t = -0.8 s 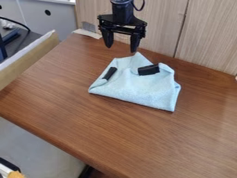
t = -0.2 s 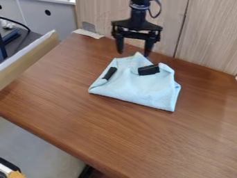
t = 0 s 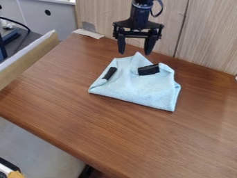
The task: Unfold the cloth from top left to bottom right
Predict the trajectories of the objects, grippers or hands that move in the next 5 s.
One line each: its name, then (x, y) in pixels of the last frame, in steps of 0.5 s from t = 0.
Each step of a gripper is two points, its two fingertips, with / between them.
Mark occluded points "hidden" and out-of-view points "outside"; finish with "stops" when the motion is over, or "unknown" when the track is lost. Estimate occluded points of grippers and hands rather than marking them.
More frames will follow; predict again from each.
light blue cloth: (139, 83) (139, 83) (139, 83) (139, 83) (139, 83) (139, 83) (139, 83) (139, 82) (136, 86) (137, 94) (137, 95)
black robot gripper: (122, 54)/(147, 55) (132, 58)/(155, 57) (142, 62)/(164, 60) (144, 69)/(166, 68) (150, 72)/(160, 72) (153, 76)/(156, 76) (152, 69)/(155, 69) (152, 64)/(155, 64) (141, 75)/(146, 76) (128, 102)/(135, 103) (127, 97)/(143, 100)

